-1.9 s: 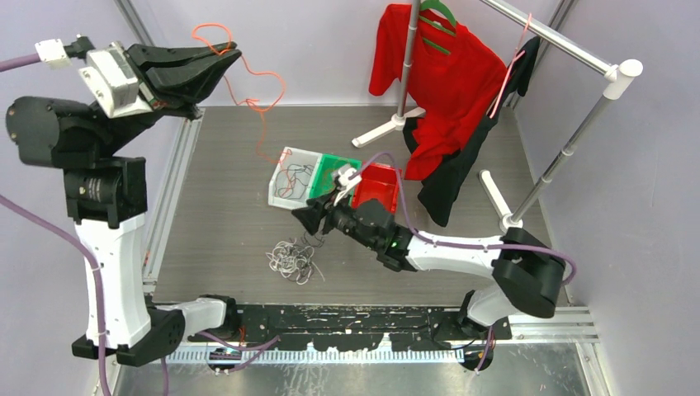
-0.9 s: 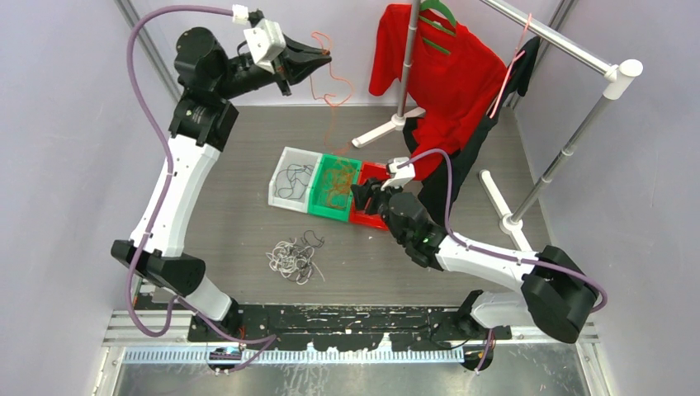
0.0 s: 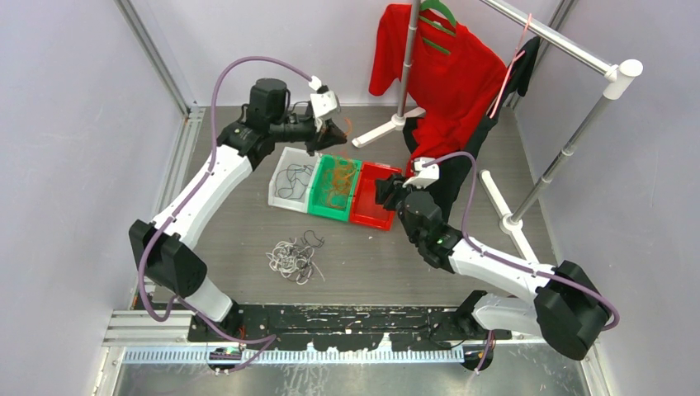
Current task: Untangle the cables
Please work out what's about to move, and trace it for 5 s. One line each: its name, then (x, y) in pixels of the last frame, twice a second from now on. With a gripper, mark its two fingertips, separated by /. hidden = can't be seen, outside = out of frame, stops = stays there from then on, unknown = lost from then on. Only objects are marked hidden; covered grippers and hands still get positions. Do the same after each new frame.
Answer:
robot's left gripper: (347, 139)/(347, 139) (346, 155)/(347, 155) (349, 170)/(349, 170) (350, 171)/(351, 172) (341, 164)/(349, 183) (313, 142)/(321, 158) (316, 170)/(318, 176) (326, 174)/(326, 174) (316, 154)/(316, 171) (318, 160)/(318, 174) (329, 174)/(329, 175)

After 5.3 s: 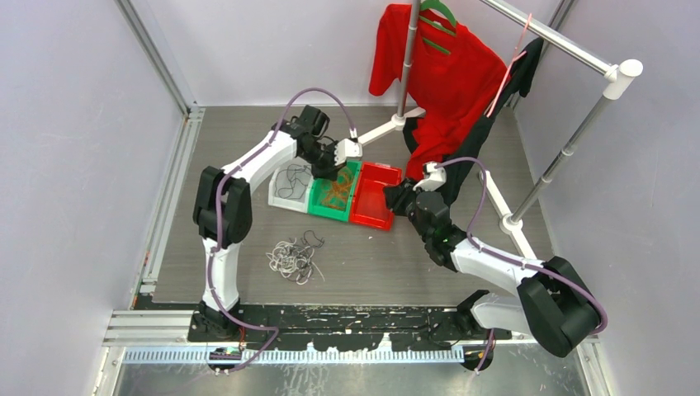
black shirt: (466, 147) (466, 147) (466, 144) (468, 128) (472, 130) (468, 143) stops
robot's left gripper: (336, 178)/(336, 179) (336, 176)/(336, 187) (334, 147)/(337, 177) (276, 133)/(294, 161) (239, 158)/(265, 179) (218, 152)/(250, 168) (255, 221)/(269, 238) (280, 238)/(286, 254) (297, 240)/(299, 248) (296, 236)/(297, 236) (281, 221)/(282, 222)
robot's right gripper: (385, 188)/(392, 189) (386, 188)/(393, 189) (385, 185)/(392, 186) (347, 177)/(353, 177) (358, 182)/(369, 181) (315, 225)/(345, 212) (324, 208)/(355, 200) (343, 225)/(367, 219) (349, 234)/(369, 231) (349, 227)/(365, 224) (320, 232)/(344, 221)

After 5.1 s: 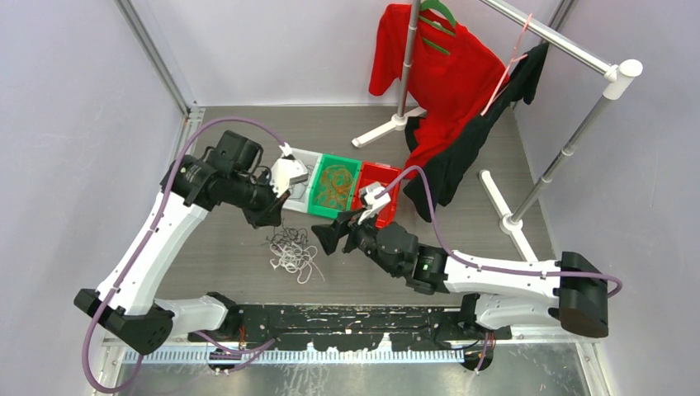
black cable: (288, 240) (287, 242) (286, 244) (285, 239) (284, 233) (283, 234) (283, 236) (282, 238) (280, 241) (286, 233) (298, 225)
robot's left gripper: (280, 222)/(281, 223) (281, 227)/(282, 227) (279, 232)/(279, 233) (278, 219)/(279, 220) (282, 214)/(282, 215) (283, 215)/(283, 216) (283, 215)/(283, 216) (283, 218)/(283, 219) (281, 229)/(281, 230) (277, 221)/(277, 222) (256, 205)/(256, 206)
robot's right gripper: (313, 227)/(336, 214) (286, 225)/(309, 209) (294, 216)/(312, 207) (316, 213)/(338, 199) (294, 223)/(309, 211) (291, 222)/(309, 209) (287, 227)/(306, 211) (281, 220)/(297, 208) (282, 213)/(300, 202) (306, 212)/(308, 211) (348, 203)/(350, 202)

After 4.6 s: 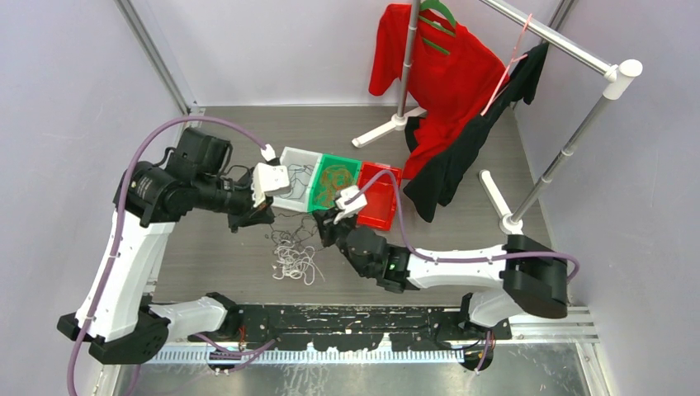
black cable: (288, 230) (296, 226) (286, 226) (275, 227) (277, 231) (279, 231) (286, 231) (292, 239) (289, 251) (282, 252) (275, 242)
robot's left gripper: (275, 219)/(275, 220) (249, 211)/(249, 212) (239, 201)/(239, 202) (257, 194)/(258, 195) (264, 200)/(264, 201) (262, 204)/(262, 205) (257, 220)/(257, 221) (264, 210)/(274, 238) (282, 212)/(290, 238) (285, 221)/(287, 225) (277, 208)/(278, 209)
robot's right gripper: (315, 210)/(316, 209) (356, 202)/(359, 201) (362, 207)/(366, 206) (329, 217)/(350, 205) (282, 221)/(300, 204) (298, 205)/(298, 205) (311, 193)/(311, 192) (294, 205)/(294, 205) (289, 218)/(289, 218) (286, 220)/(287, 219) (280, 210)/(289, 203)

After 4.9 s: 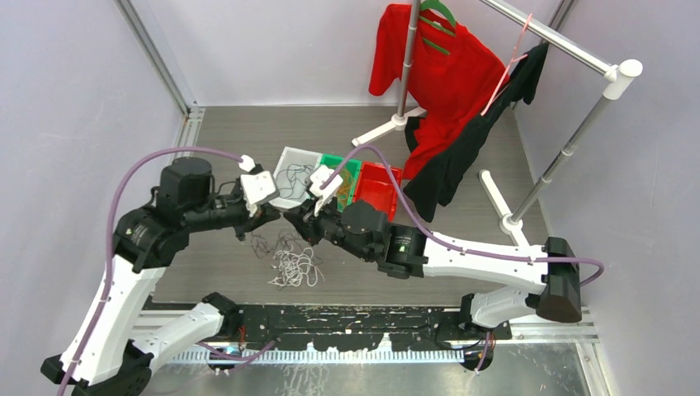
black cable: (277, 243) (271, 238) (263, 217) (252, 194) (231, 174) (207, 156) (184, 143) (230, 172) (244, 177) (245, 181) (241, 185)
white cable: (294, 266) (294, 266) (295, 266) (298, 265) (306, 261) (315, 255) (324, 250) stops
robot's left gripper: (281, 213)/(281, 214) (276, 205)/(276, 206) (257, 180)/(258, 181) (214, 145)/(215, 147) (171, 87)/(173, 87) (71, 21)/(73, 22) outside (167, 58)/(169, 59) (184, 78)/(185, 79) (184, 86)/(186, 86) (194, 94)/(195, 95)
robot's right gripper: (284, 213)/(287, 211) (265, 206)/(282, 194) (284, 213)/(306, 201) (306, 222)/(328, 213) (327, 225)/(336, 222) (336, 231)/(338, 230) (336, 240)/(346, 237) (294, 234)/(314, 217) (293, 241)/(313, 223) (301, 226)/(319, 207) (279, 240)/(295, 220)

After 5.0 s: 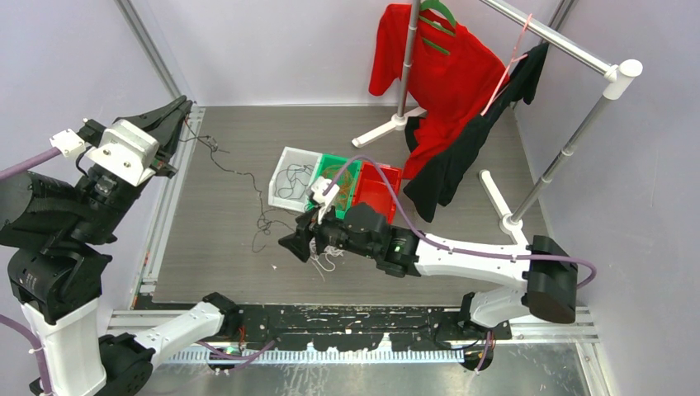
black cable: (241, 185) (241, 185) (234, 176) (223, 165) (211, 160) (171, 171) (167, 153) (176, 145) (180, 160) (177, 145) (160, 153)
robot's left gripper: (194, 94)/(195, 95) (195, 96)/(196, 97) (192, 102)/(193, 102) (180, 113)/(181, 115) (119, 72)/(121, 73) outside outside outside outside outside outside
robot's right gripper: (279, 240)/(295, 220) (268, 226)/(285, 208) (267, 191)/(289, 180) (266, 165)/(291, 157) (285, 186)/(306, 179) (310, 214)/(330, 207) (332, 224)/(339, 222) (350, 234)/(354, 233) (291, 228)/(310, 210) (280, 240)/(294, 223) (269, 232)/(282, 217)

